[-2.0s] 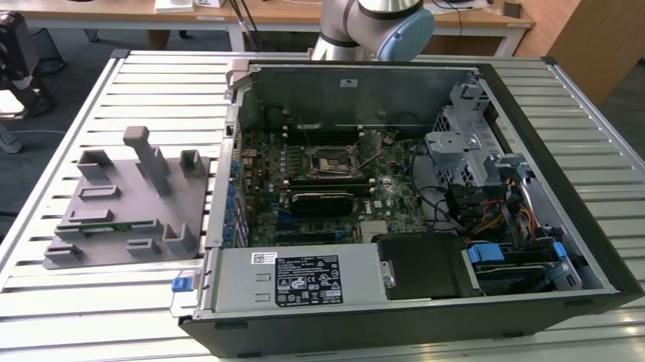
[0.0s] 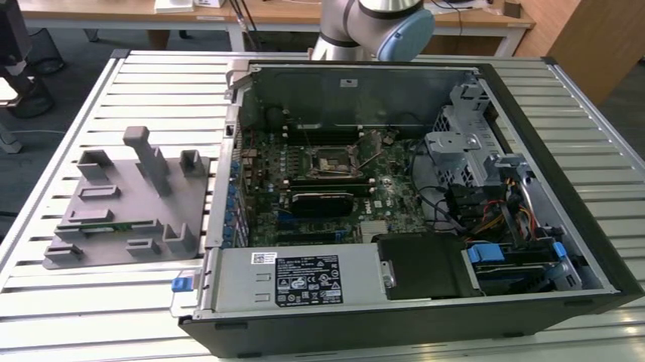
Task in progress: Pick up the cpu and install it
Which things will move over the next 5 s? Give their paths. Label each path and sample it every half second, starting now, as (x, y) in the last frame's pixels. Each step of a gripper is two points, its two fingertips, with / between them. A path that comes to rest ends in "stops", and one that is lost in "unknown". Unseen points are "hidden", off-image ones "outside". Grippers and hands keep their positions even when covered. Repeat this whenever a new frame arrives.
silver square CPU: (2, 94) (7, 93) (11, 92) (16, 92) (21, 92) (25, 92) (30, 92) (34, 92) (38, 92) (42, 92) (45, 92)
gripper: (38, 104)/outside (44, 104)/(4, 106) (50, 104)/(10, 106) (56, 104)/(16, 106) (61, 103)/(22, 106) (67, 103)/(27, 106) (70, 103)/(31, 106) (73, 103)/(34, 105) (75, 103)/(36, 105) (78, 103)/(39, 105) (83, 103)/(43, 105)

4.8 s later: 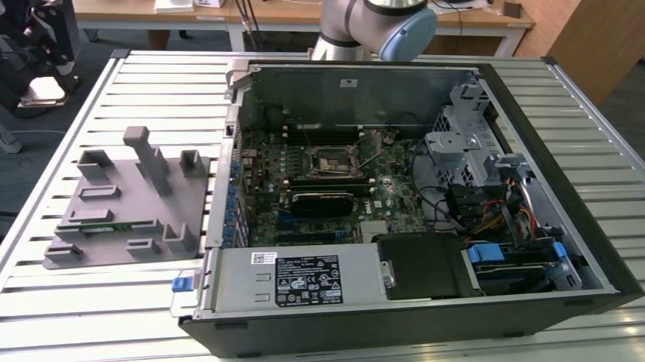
silver square CPU: (44, 92) (47, 92) (49, 92) (52, 92) (54, 92) (60, 91) (65, 91) (70, 91) (76, 90) (83, 90) (89, 90)
gripper: (81, 103)/(42, 105) (85, 103)/(46, 105) (88, 103)/(49, 105) (90, 103)/(51, 105) (92, 103)/(53, 105) (95, 103)/(56, 105) (100, 103)/(61, 105) (105, 103)/(67, 105) (111, 103)/(73, 105) (117, 102)/(79, 105) (123, 102)/(85, 104)

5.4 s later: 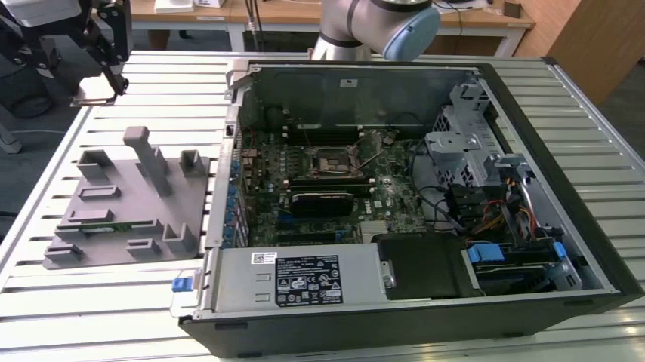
silver square CPU: (95, 90) (100, 90) (106, 90) (112, 90) (117, 89) (122, 89) (127, 89) (133, 89) (139, 89) (145, 89) (152, 89)
gripper: (128, 102)/(90, 104) (133, 102)/(95, 104) (140, 102)/(102, 104) (144, 102)/(106, 104) (147, 102)/(110, 104) (152, 102)/(115, 104) (157, 102)/(120, 104) (163, 102)/(126, 104) (169, 102)/(131, 104) (173, 102)/(136, 104) (180, 102)/(143, 104)

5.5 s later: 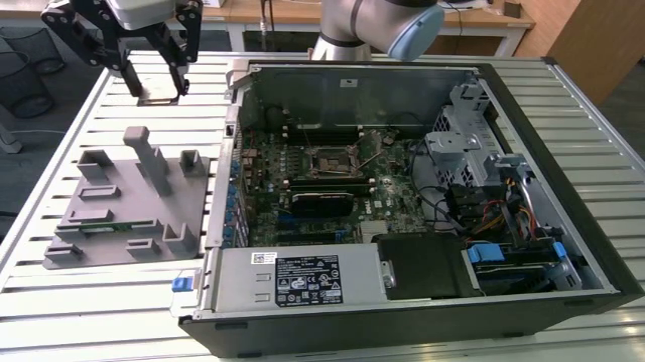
silver square CPU: (158, 89) (165, 89) (171, 90) (176, 90) (183, 91) (190, 91) (198, 92) (204, 92) (210, 92) (216, 92) (223, 92)
gripper: (185, 102)/(149, 104) (193, 102)/(156, 104) (198, 102)/(162, 104) (204, 102)/(167, 104) (209, 102)/(173, 104) (215, 102)/(179, 104) (221, 102)/(185, 104) (227, 102)/(192, 104) (233, 102)/(198, 104) (240, 101)/(204, 104) (246, 101)/(210, 103)

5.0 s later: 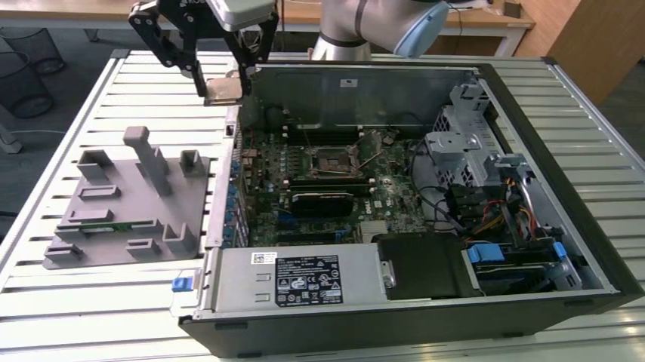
silver square CPU: (223, 92) (228, 90) (234, 89) (240, 88) (246, 86) (253, 84) (261, 81) (267, 80) (271, 80) (276, 79) (280, 78)
gripper: (246, 101)/(210, 103) (252, 101)/(217, 103) (258, 101)/(223, 103) (262, 100)/(227, 102) (266, 97)/(232, 99) (272, 94)/(238, 96) (279, 92)/(245, 94) (287, 91)/(254, 93) (293, 91)/(260, 93) (297, 90)/(265, 92) (298, 91)/(265, 91)

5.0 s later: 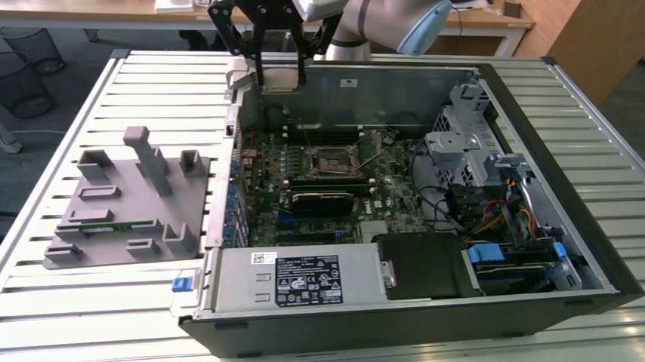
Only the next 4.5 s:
silver square CPU: (280, 78) (283, 77) (292, 77) (302, 76) (314, 75) (322, 75) (330, 74) stops
gripper: (298, 91)/(265, 91) (299, 89)/(267, 89) (307, 87)/(275, 88) (319, 88)/(287, 88) (329, 87)/(297, 87) (337, 86)/(305, 87) (343, 86)/(312, 87) stops

